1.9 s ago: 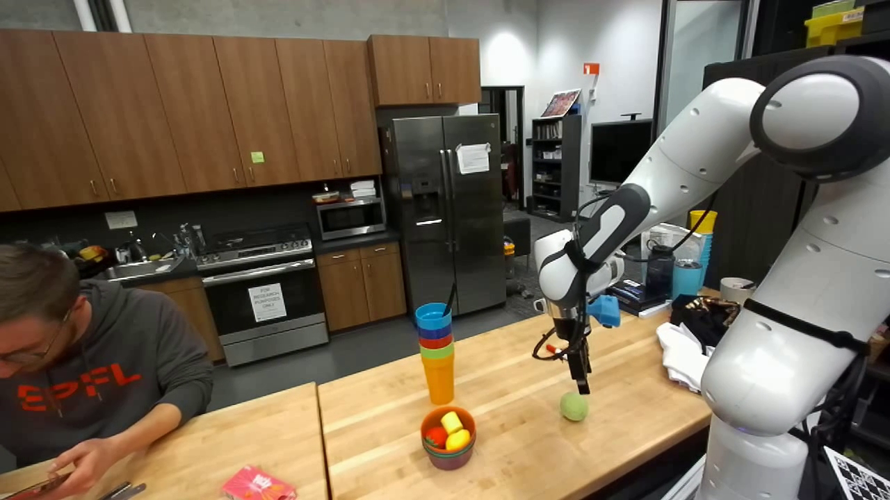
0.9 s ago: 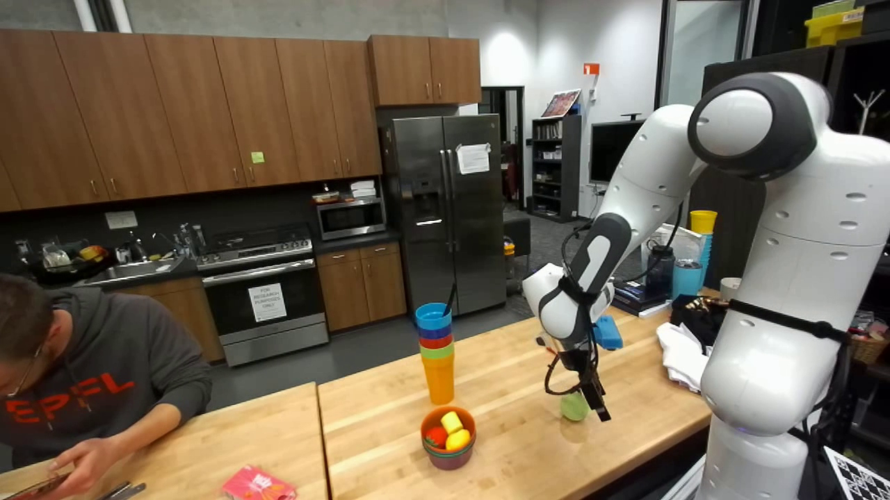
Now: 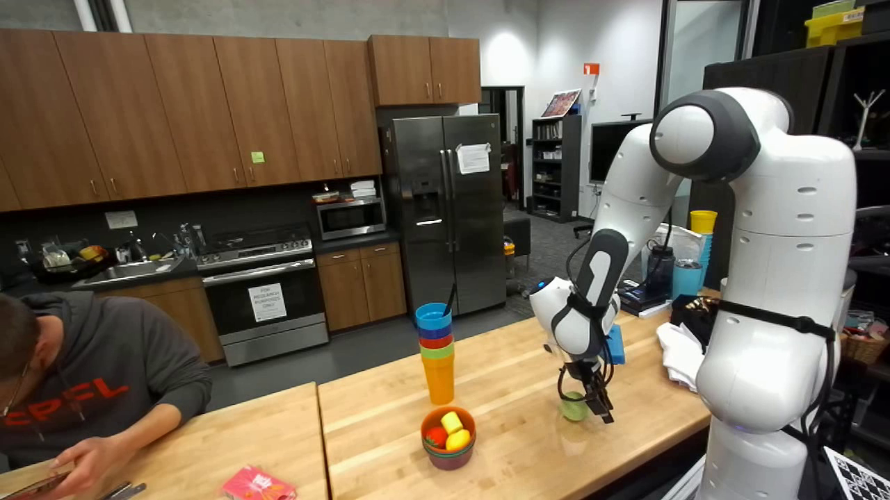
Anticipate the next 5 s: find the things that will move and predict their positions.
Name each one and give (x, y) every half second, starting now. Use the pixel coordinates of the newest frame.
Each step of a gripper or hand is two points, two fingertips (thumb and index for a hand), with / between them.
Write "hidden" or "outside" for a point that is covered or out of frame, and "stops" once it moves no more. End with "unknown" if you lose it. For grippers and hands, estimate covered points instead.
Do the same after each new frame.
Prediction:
gripper: (609, 409)/(610, 422) (588, 391)/(588, 392) (588, 385)/(588, 385) (619, 387)/(619, 387) (612, 395)/(612, 395) (602, 406)/(602, 407) (604, 409)/(604, 409) (607, 417)/(607, 417) (600, 413)/(600, 413) (593, 403)/(593, 403) (592, 401)/(592, 401)

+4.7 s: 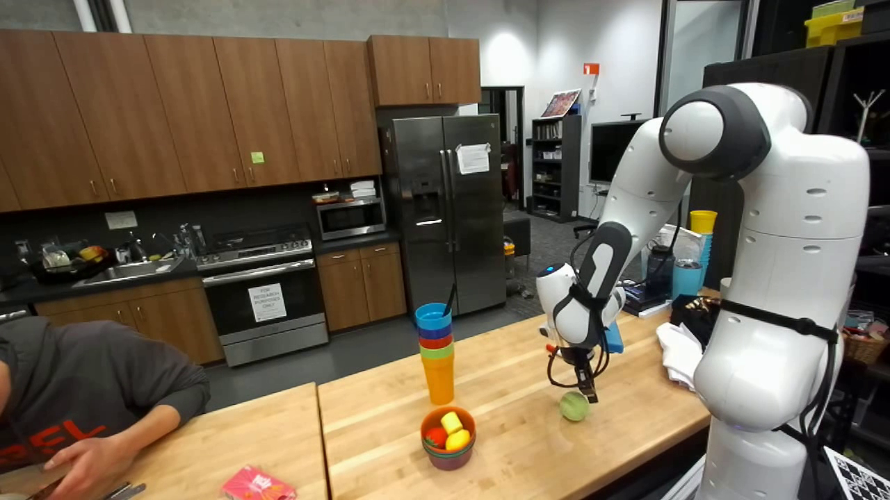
green tennis ball: (574, 406) (570, 407) (564, 408) (556, 411) (547, 414) (537, 418) (526, 428) (514, 436) (506, 441) (504, 444) (501, 449)
gripper: (593, 401)/(593, 401) (590, 403)/(590, 403) (583, 409)/(583, 410) (576, 411)/(576, 411) (568, 409)/(568, 409) (553, 405)/(553, 406) (531, 423)/(531, 423) (514, 431)/(515, 431) (521, 446)/(522, 446) (521, 454)/(521, 455) (515, 461)/(515, 461)

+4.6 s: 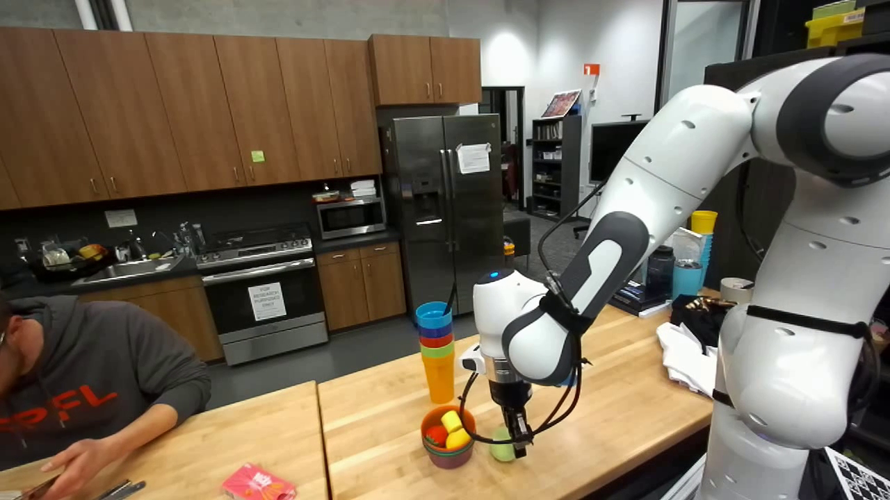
green tennis ball: (503, 444) (500, 450) (497, 455) (489, 461) (488, 438) (486, 415) (481, 408) (476, 411) stops
gripper: (519, 456)/(519, 456) (514, 462)/(514, 462) (507, 465)/(507, 465) (492, 477)/(492, 477) (495, 453)/(495, 453) (496, 441)/(496, 441) (495, 415)/(495, 416) (499, 383)/(499, 383) (498, 378)/(496, 385) (496, 379)/(492, 399) (488, 380)/(488, 409)

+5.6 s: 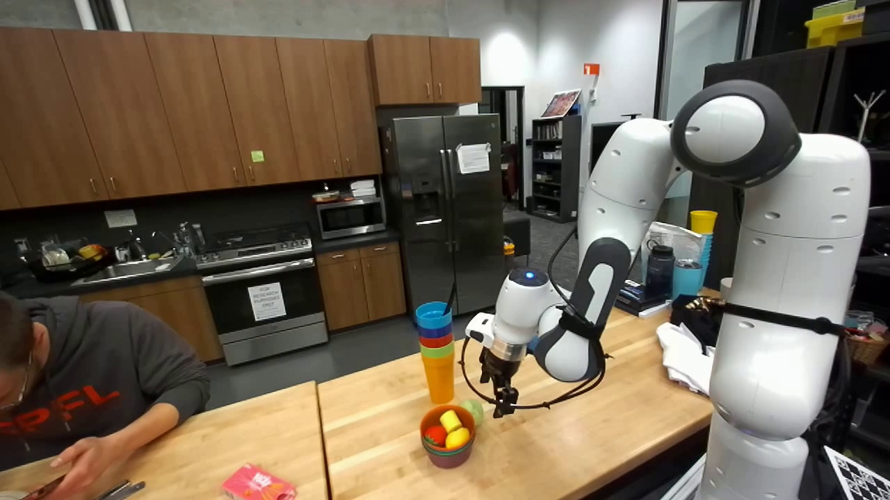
stacked bowls with toy food: (448, 436) (448, 436) (448, 436) (448, 436) (447, 437) (446, 437) (444, 437) (437, 439) (432, 443) stops
gripper: (483, 384)/(496, 416) (486, 355)/(495, 387) (482, 366)/(488, 400) (479, 382)/(483, 418) (479, 403)/(482, 440) (475, 405)/(480, 442) (470, 400)/(473, 437) (460, 382)/(461, 417) (453, 384)/(457, 420) (452, 388)/(458, 423) (455, 395)/(462, 429)

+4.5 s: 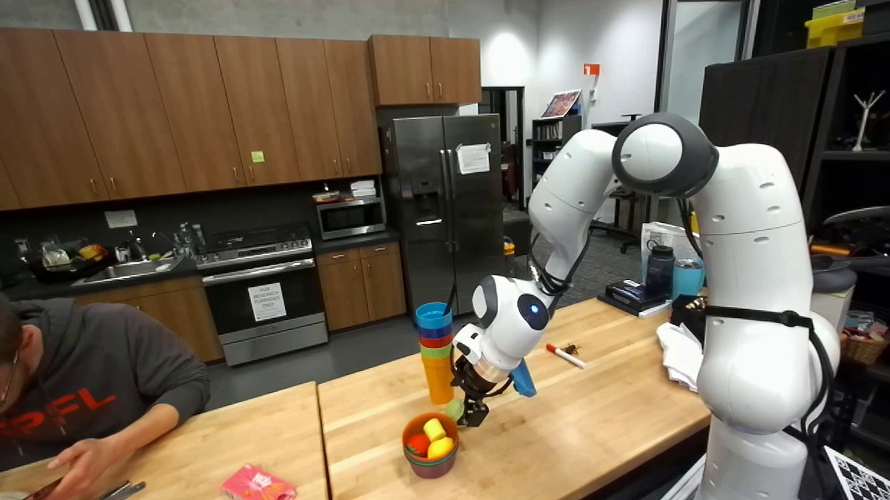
green tennis ball: (456, 411) (456, 411) (455, 412) (455, 411) (455, 410) (470, 402) (514, 383) (544, 376) (561, 369) (562, 334) (559, 289)
person's hand: (49, 465)/(39, 497) (42, 468)/(40, 497) (40, 475)/(42, 499) (47, 471)/(41, 499) (49, 475)/(44, 499) (49, 476)/(46, 499) (52, 476)/(47, 499) (55, 474)/(47, 499) (58, 471)/(49, 499) (53, 474)/(49, 499) (36, 483)/(50, 499)
gripper: (452, 387)/(458, 423) (455, 395)/(462, 429) (452, 391)/(458, 426) (450, 395)/(454, 424) (447, 398)/(451, 421) (461, 394)/(463, 415) (508, 371)/(510, 391) (539, 367)/(538, 386) (557, 360)/(553, 377) (557, 321)/(551, 337) (557, 280)/(548, 293)

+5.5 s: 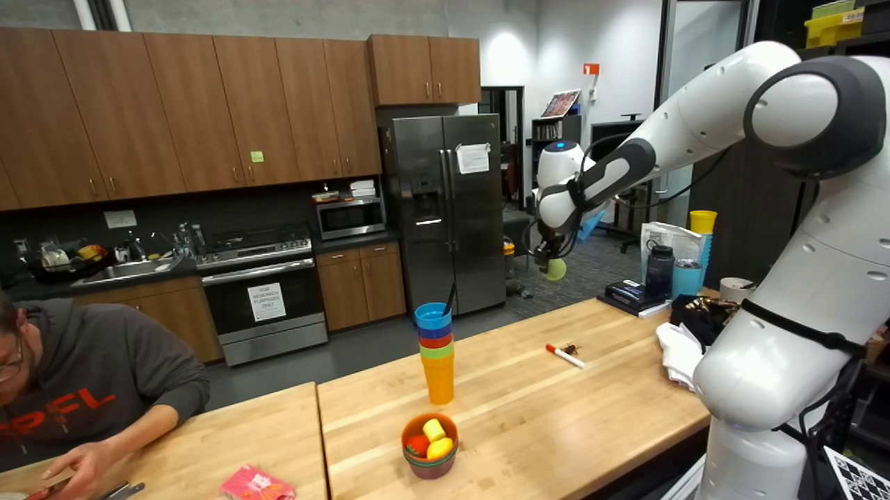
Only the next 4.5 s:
green tennis ball: (553, 269) (548, 243) (546, 235) (543, 230) (541, 226) (541, 224) (542, 223) (541, 335) (537, 338) (521, 401)
gripper: (553, 259)/(544, 271) (546, 235)/(536, 247) (546, 227)/(536, 240) (542, 220)/(532, 233) (539, 218)/(530, 231) (539, 215)/(530, 228) (540, 214)/(530, 227) (542, 210)/(530, 228) (541, 223)/(528, 243) (541, 278)/(529, 298)

